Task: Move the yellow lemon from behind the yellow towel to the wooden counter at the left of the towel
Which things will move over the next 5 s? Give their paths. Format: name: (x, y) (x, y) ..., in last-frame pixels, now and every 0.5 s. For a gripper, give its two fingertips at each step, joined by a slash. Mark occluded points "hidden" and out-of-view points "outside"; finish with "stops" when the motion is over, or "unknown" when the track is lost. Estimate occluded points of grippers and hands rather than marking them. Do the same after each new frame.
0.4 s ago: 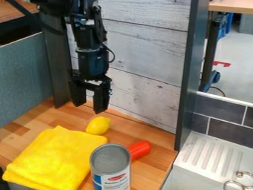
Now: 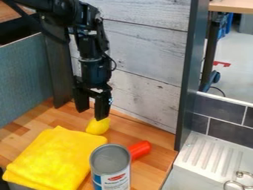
yellow lemon: (98, 126) (98, 126) (98, 126) (98, 126) (98, 126) (98, 122) (74, 101) (39, 99) (25, 117) (19, 127) (19, 132)
black robot gripper: (82, 111)/(101, 119) (85, 113)/(102, 122) (87, 116)/(104, 125) (90, 119)/(105, 129) (92, 125)/(107, 133) (93, 123)/(107, 130) (68, 104)/(84, 109) (30, 104)/(50, 107) (16, 121)/(36, 123) (9, 131)/(30, 133) (7, 136)/(29, 138)

